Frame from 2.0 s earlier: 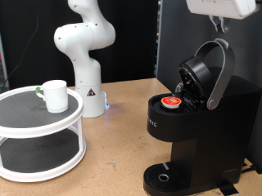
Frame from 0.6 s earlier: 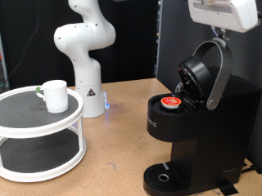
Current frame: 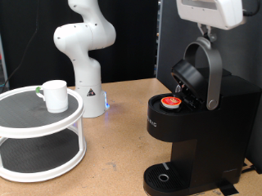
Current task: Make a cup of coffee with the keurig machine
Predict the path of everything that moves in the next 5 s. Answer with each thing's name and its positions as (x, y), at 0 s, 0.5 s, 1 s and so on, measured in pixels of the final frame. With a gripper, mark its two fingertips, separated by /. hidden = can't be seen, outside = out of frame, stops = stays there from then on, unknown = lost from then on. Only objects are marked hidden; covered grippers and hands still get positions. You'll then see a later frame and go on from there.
black coffee machine lid with silver handle: (197, 76) (189, 81) (185, 86) (182, 92) (181, 94) (182, 96) stops
gripper: (222, 41)/(221, 41) (203, 42)/(203, 41) (179, 51)/(179, 51) (168, 59)/(168, 59) (154, 77)/(154, 77) (146, 86)/(146, 86) (140, 101)/(140, 101) (141, 107)/(141, 107) (137, 95)/(137, 95) (133, 74)/(133, 74) (127, 67)/(127, 67)

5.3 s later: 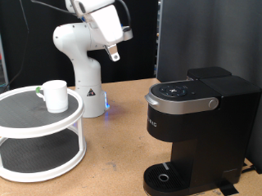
gripper: (116, 57)/(116, 57) (117, 61)/(117, 61) (105, 49)/(105, 49) (105, 48)/(105, 48) (96, 48)/(96, 48) (93, 47)/(93, 47) (84, 45)/(84, 45) (70, 41)/(70, 41) (65, 39)/(65, 39) (52, 40)/(52, 40) (47, 42)/(47, 42)

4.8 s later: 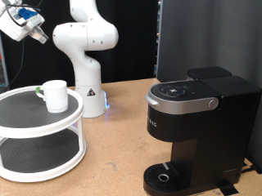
gripper: (48, 41)/(48, 41) (46, 42)/(46, 42) (44, 47)/(44, 47) (40, 56)/(40, 56) (38, 65)/(38, 65) (39, 72)/(39, 72) (39, 80)/(43, 76) (37, 75)/(47, 67) (35, 77)/(48, 68) (37, 86)/(51, 77) (39, 90)/(51, 80)

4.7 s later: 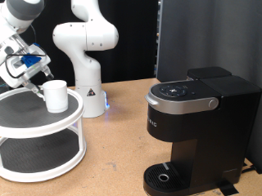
white mug: (54, 96) (54, 96) (54, 96) (54, 96) (56, 89) (58, 78) (61, 67) (63, 59) (72, 68) (88, 70) (94, 72)
gripper: (37, 88)/(51, 78) (40, 92)/(51, 81) (40, 94)/(51, 83) (40, 94)/(50, 84) (41, 93)/(48, 86) (44, 90)/(45, 89) (46, 84)/(46, 84) (47, 63)/(48, 62) (49, 60)/(50, 60) (64, 67)/(65, 66) (77, 66)/(78, 66)

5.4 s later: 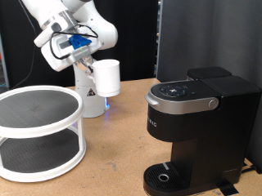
white mug: (106, 78) (107, 79) (110, 96) (114, 109) (113, 124) (112, 134) (111, 140) (113, 145) (120, 146) (127, 148) (139, 151)
gripper: (82, 69)/(84, 68) (93, 74)/(94, 73) (93, 78)/(95, 78) (99, 94)/(100, 93) (101, 107)/(103, 106) (100, 121)/(101, 120) (100, 129)/(101, 127) (97, 135)/(98, 134) (100, 138)/(101, 137) (106, 138)/(107, 137) (116, 140)/(117, 139)

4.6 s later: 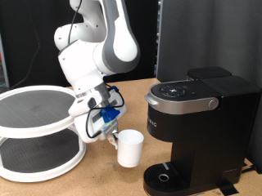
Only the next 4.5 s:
white mug: (129, 148) (142, 152) (152, 153) (158, 153) (160, 161) (161, 168) stops
gripper: (108, 138)/(109, 137) (118, 141)/(119, 140) (131, 145)/(132, 144) (141, 144)/(142, 142) (144, 146)/(145, 145) (146, 152)/(147, 151) (143, 157)/(150, 146) (131, 149)/(139, 134) (121, 134)/(129, 120) (123, 133)/(131, 119)

